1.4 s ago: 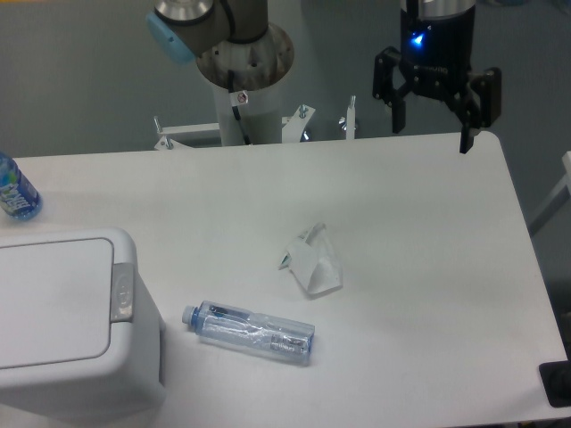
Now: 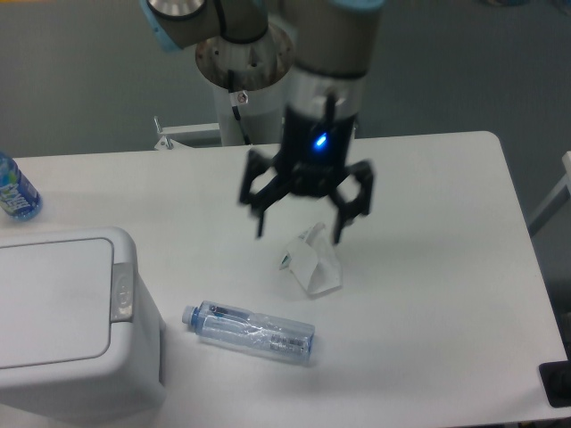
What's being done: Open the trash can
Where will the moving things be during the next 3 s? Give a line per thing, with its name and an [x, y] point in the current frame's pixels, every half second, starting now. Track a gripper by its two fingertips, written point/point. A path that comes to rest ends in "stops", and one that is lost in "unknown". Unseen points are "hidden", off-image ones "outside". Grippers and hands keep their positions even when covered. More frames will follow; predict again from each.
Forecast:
black two-finger gripper: [260, 236]/[336, 243] [184, 287]/[261, 289] [152, 299]/[230, 300] [133, 299]/[212, 301] [121, 301]/[200, 304] [124, 303]/[203, 306] [126, 302]/[206, 306]

